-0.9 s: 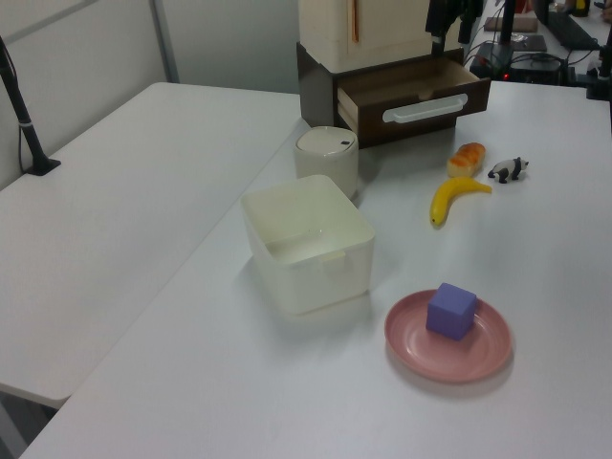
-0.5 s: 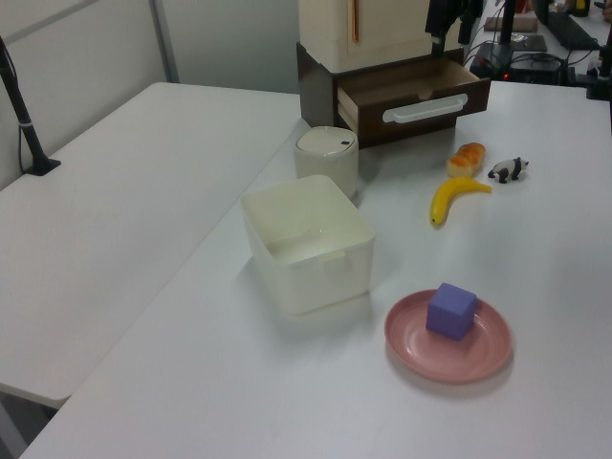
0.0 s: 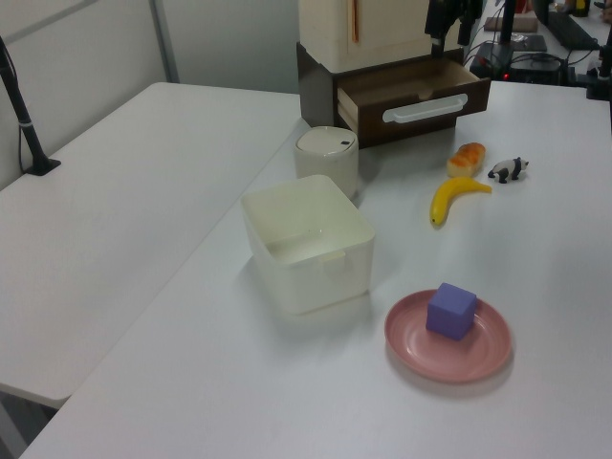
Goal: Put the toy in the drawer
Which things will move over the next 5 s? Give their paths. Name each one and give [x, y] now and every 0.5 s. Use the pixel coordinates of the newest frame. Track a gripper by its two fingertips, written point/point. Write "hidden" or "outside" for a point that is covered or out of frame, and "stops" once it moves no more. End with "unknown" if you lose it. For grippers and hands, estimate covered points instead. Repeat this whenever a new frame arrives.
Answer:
black and white toy animal: [508, 170] [508, 170] [508, 170] [508, 170] [508, 170] [508, 170] [508, 170] [508, 170] [508, 170] [503, 166] [478, 137]
gripper: [462, 45]/[437, 56] [461, 47]/[436, 58] [462, 47]/[436, 59] [468, 53]/[447, 72] [474, 79]/[460, 104] [486, 115]/[478, 144] [500, 136]/[498, 166] [505, 144]/[507, 175] [513, 156]/[516, 181] [513, 160]/[515, 175] [479, 134]/[478, 148]

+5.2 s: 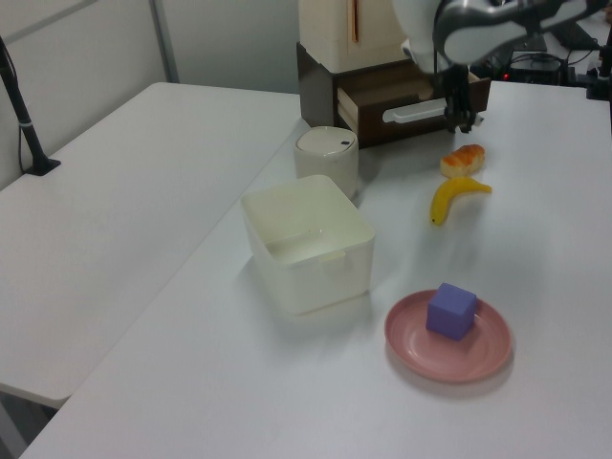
black and white toy animal: [464, 120] [457, 76] [443, 52] [436, 56] [433, 75] [428, 97] stops
gripper: [469, 116]/[468, 130] [465, 77]/[459, 88] [449, 50]/[438, 58] [446, 61]/[434, 69] [451, 58]/[428, 73] [461, 52]/[435, 69] [485, 37]/[460, 55] [468, 40]/[444, 54] [489, 14]/[465, 25] [491, 23]/[468, 30] [480, 31]/[457, 38]

